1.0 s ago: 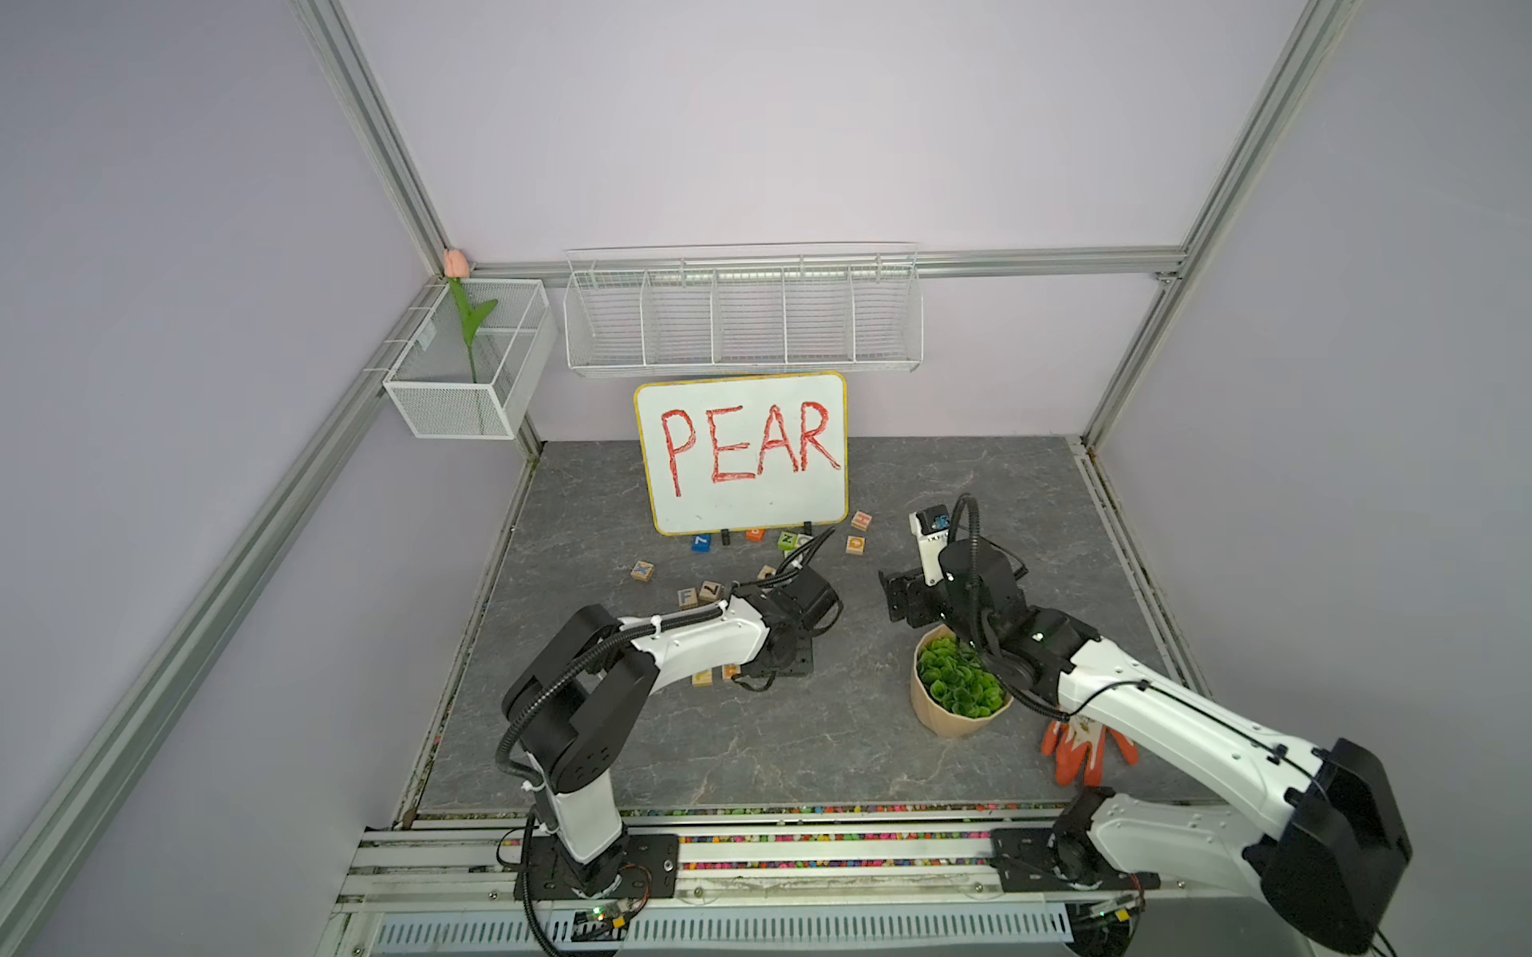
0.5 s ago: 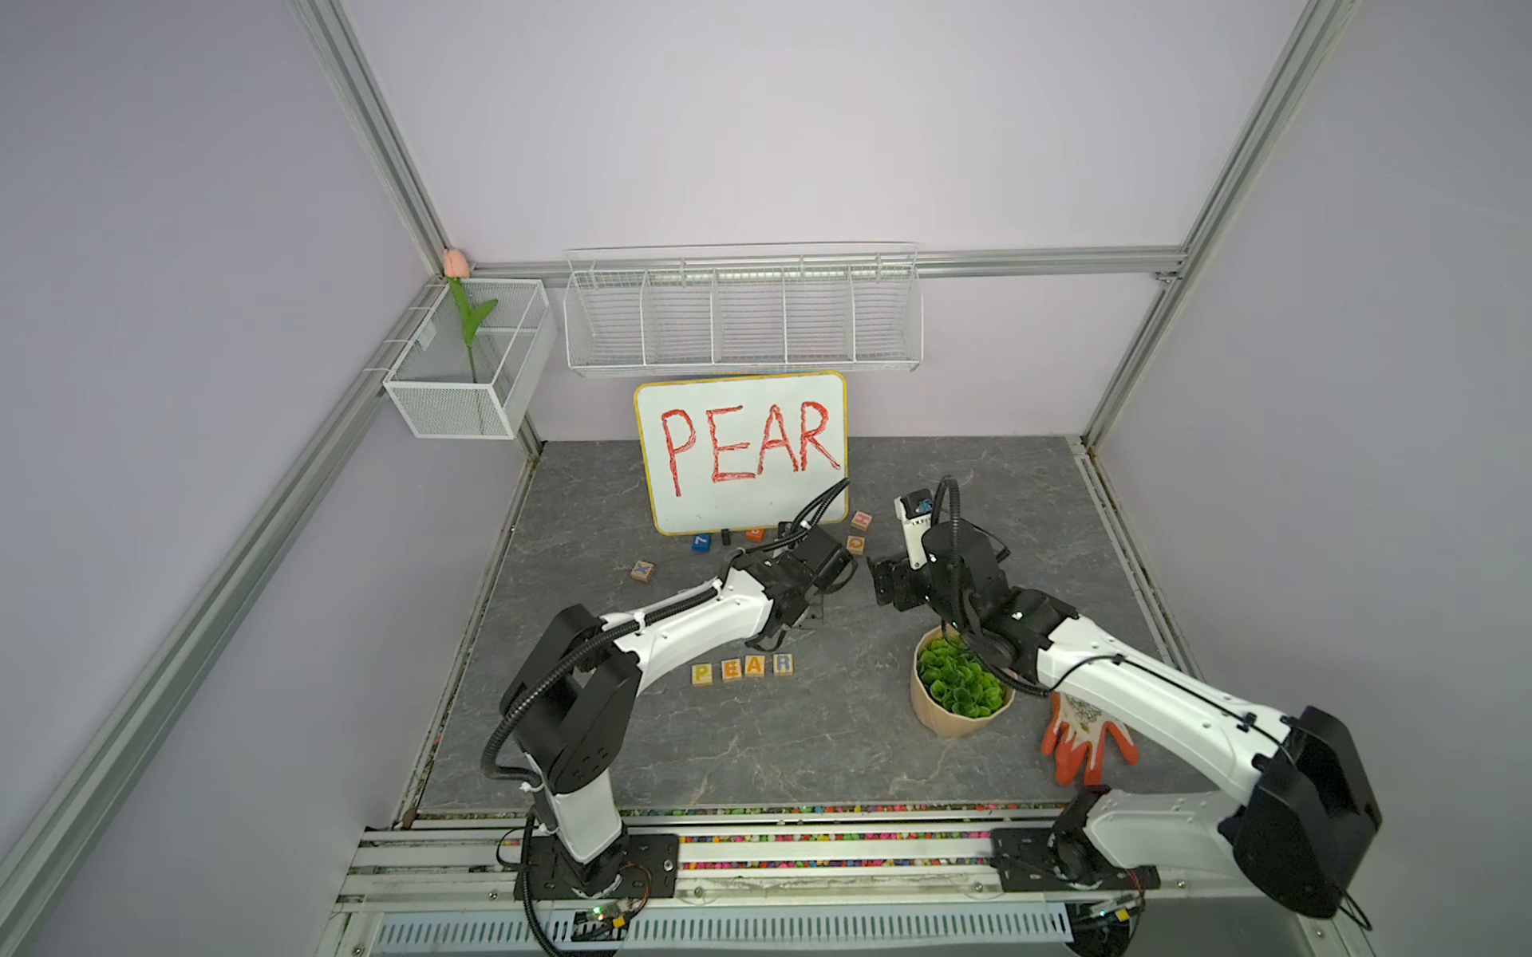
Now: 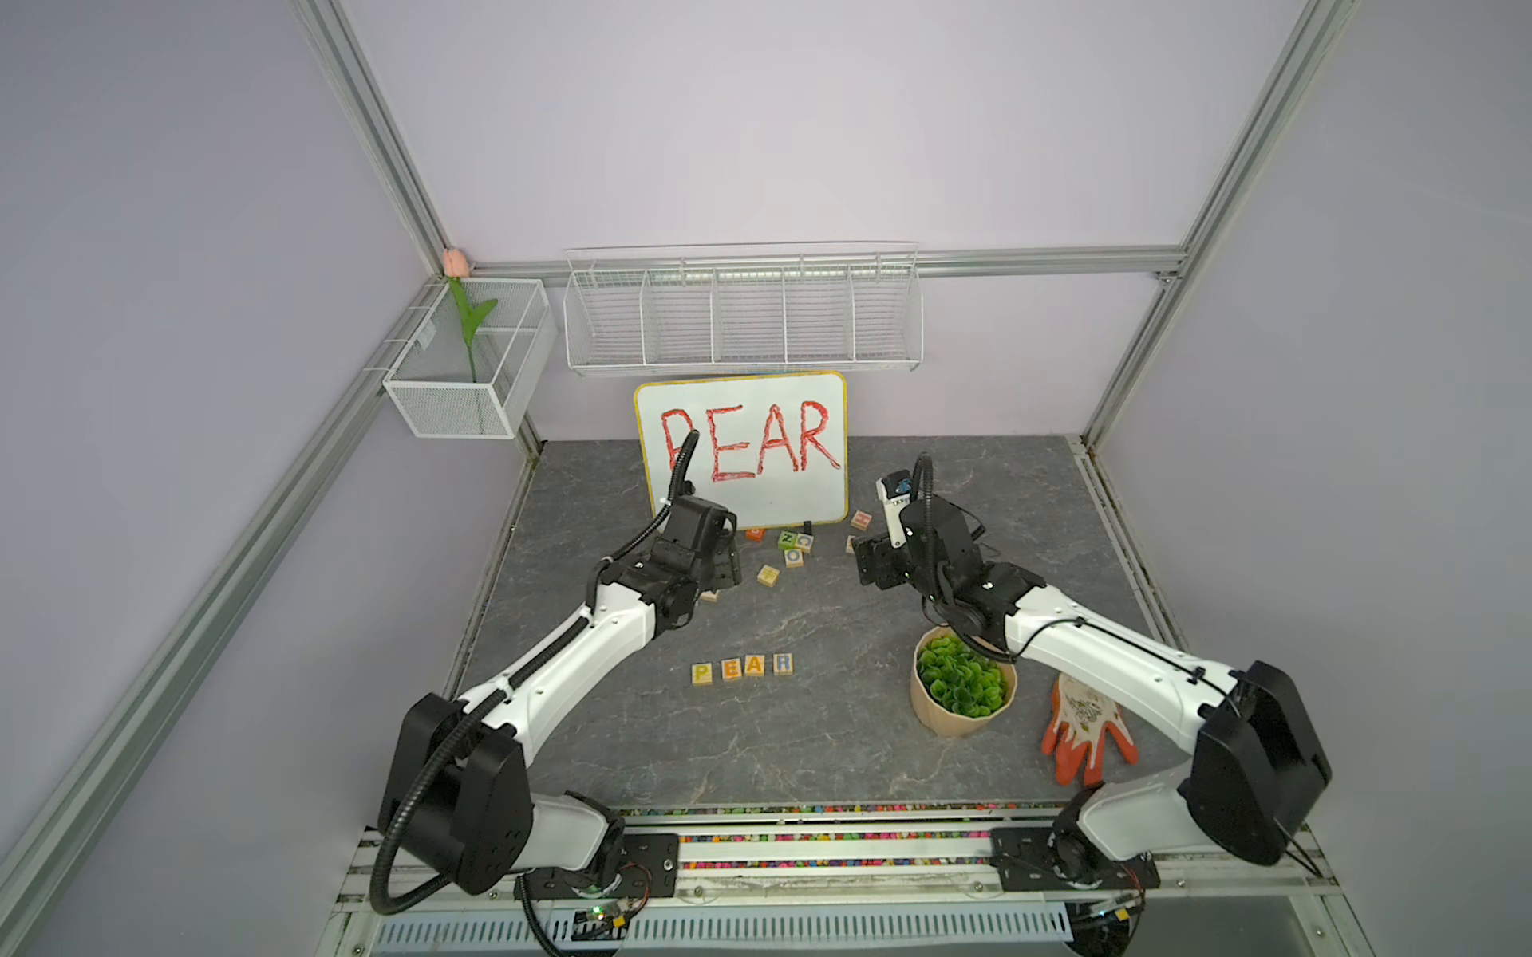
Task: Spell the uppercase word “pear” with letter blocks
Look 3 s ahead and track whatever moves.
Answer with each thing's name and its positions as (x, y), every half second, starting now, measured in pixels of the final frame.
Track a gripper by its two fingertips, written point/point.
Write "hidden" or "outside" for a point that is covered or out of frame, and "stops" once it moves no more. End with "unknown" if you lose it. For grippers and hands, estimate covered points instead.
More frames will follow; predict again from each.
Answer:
robot's left gripper: (683, 561)/(728, 554) (571, 563)/(634, 538) (549, 605)/(611, 579) (555, 601)/(614, 579) (568, 570)/(626, 553) stops
robot's right gripper: (852, 535)/(903, 520) (959, 507)/(1018, 509) (1059, 588)/(1119, 608) (1028, 578)/(1084, 592) (1010, 569)/(1063, 576) stops

